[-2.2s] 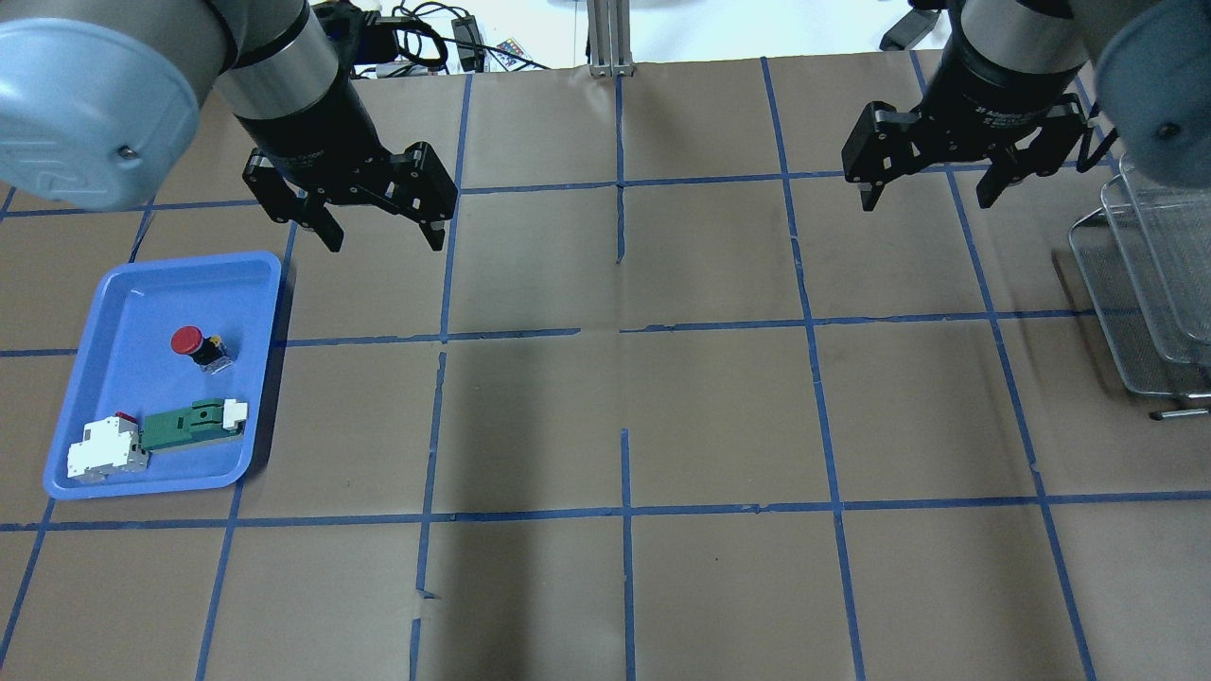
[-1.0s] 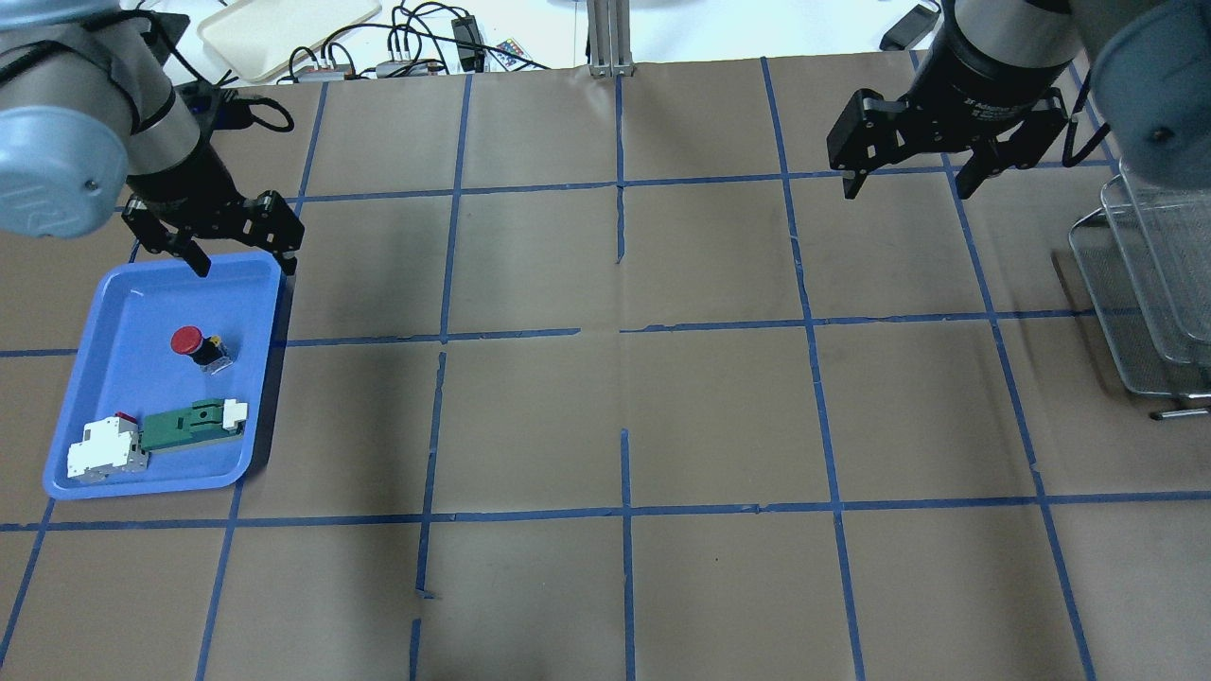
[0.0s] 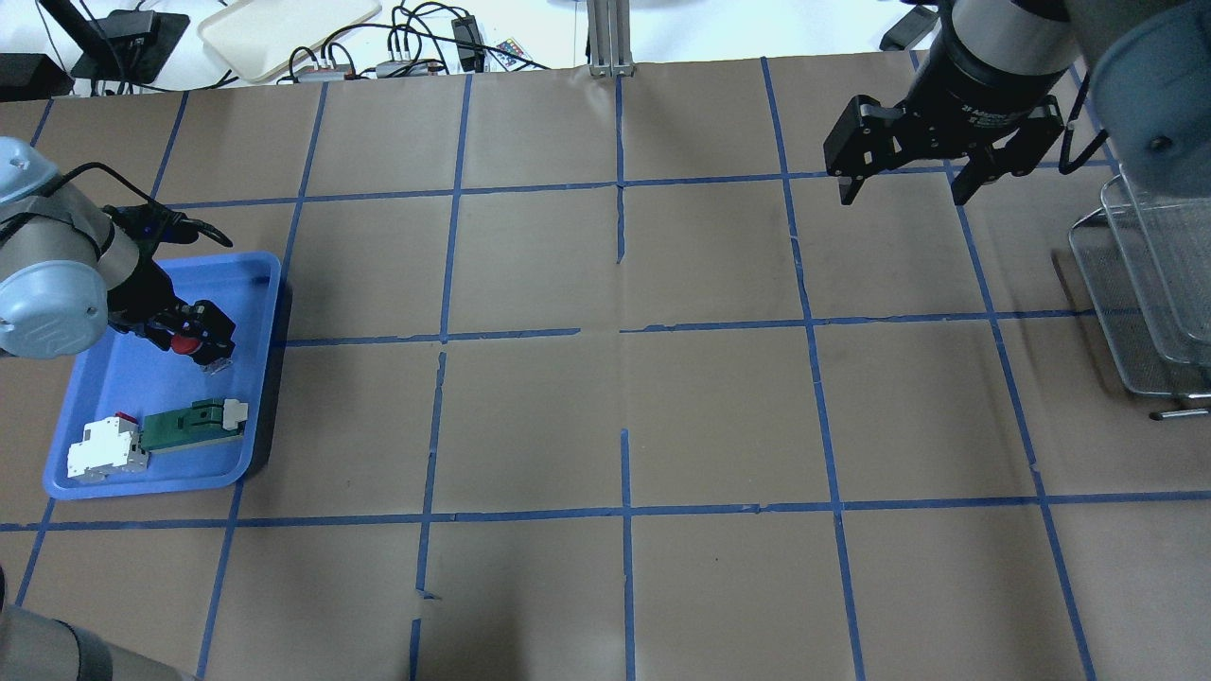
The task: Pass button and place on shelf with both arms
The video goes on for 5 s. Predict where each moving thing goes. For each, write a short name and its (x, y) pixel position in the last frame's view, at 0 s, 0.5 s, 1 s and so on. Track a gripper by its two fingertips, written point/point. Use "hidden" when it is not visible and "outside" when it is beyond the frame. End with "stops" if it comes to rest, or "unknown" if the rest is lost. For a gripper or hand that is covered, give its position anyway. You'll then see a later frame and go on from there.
red push button: (199, 348) (227, 340) (255, 332) (317, 317) (496, 266) (630, 221) (701, 180) (749, 144) (764, 141) (780, 139) (795, 136)
robot's left gripper: (171, 345)/(229, 351) (187, 345)/(223, 349) (195, 332)/(222, 335) (296, 320)/(323, 313) (485, 279)/(505, 252) (624, 231)/(632, 191) (699, 206)/(702, 162) (737, 160)/(739, 116) (767, 164)/(770, 120) (784, 164)/(786, 119) (788, 155)/(790, 109)
robot's right gripper: (851, 197)/(956, 196) (850, 195)/(955, 194) (850, 194)/(955, 194) (862, 184)/(969, 185) (873, 185)/(978, 179) (906, 164)/(998, 152) (890, 163)/(958, 125) (854, 198)/(896, 138) (834, 196)/(872, 133) (830, 189)/(868, 128) (813, 196)/(850, 136)

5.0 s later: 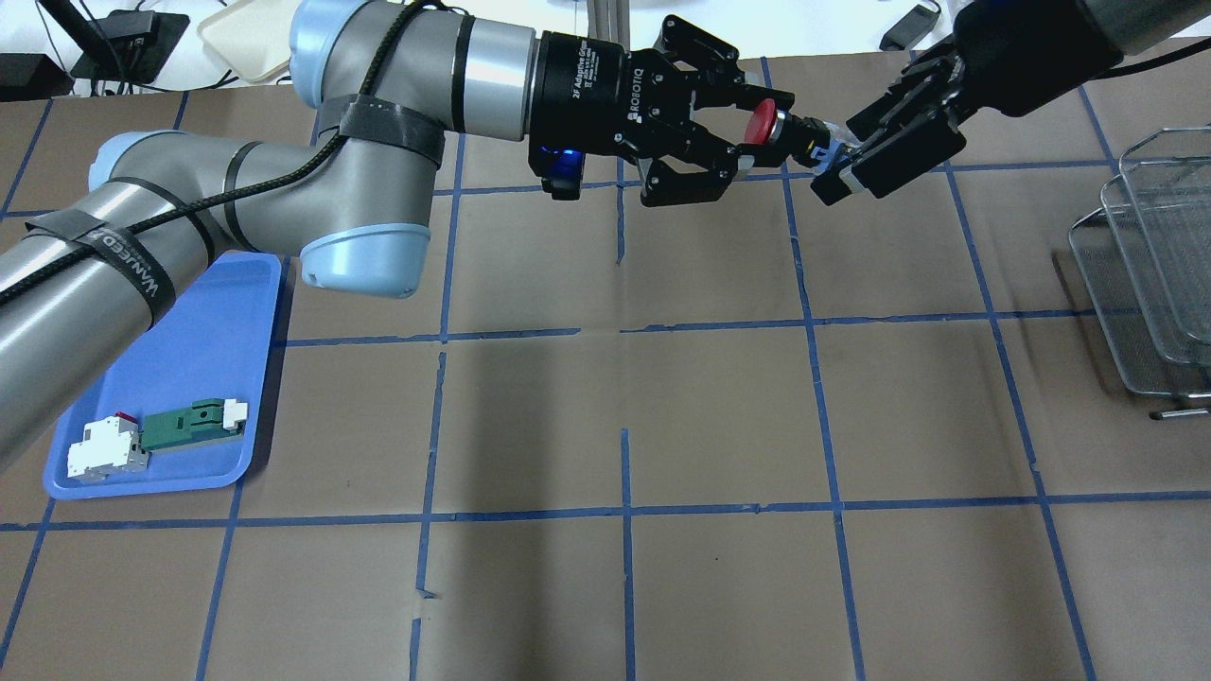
red push button: (795, 136) (795, 131) (795, 126) (795, 121) (795, 119) (874, 132) (1035, 159) (1205, 189) hidden hidden hidden
robot's left gripper: (788, 156)/(790, 109) (787, 150)/(789, 103) (788, 149)/(790, 101) (789, 145)/(790, 97) (761, 151)/(767, 43) (690, 131)/(704, 22) (609, 164)/(652, 76) (494, 214)/(573, 172) (347, 226)/(439, 225) (304, 229)/(396, 237) (306, 232)/(398, 239)
robot's right gripper: (814, 196)/(851, 136) (795, 200)/(832, 138) (791, 191)/(822, 140) (792, 175)/(810, 145) (792, 175)/(809, 146) (844, 180)/(861, 155) (1070, 186)/(1093, 166) outside outside outside (1170, 200)/outside

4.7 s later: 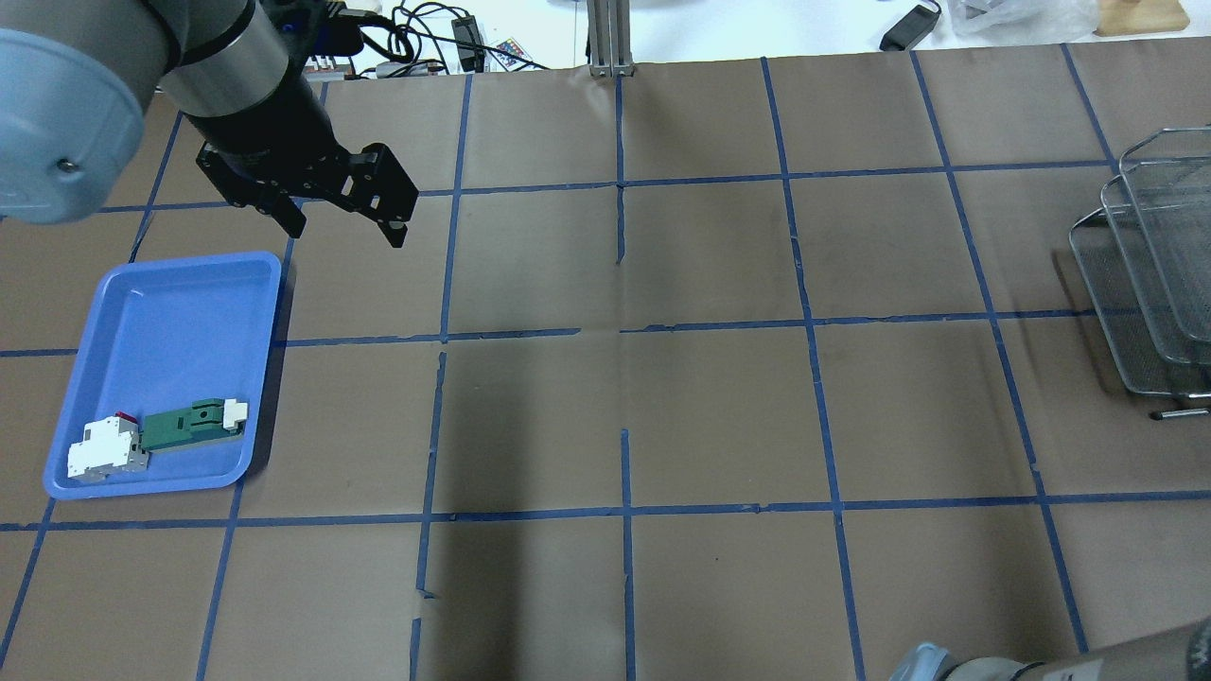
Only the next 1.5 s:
robot's right gripper: outside (1063, 189)/(1158, 162) (858, 209)/(959, 201) (837, 217)/(942, 221)

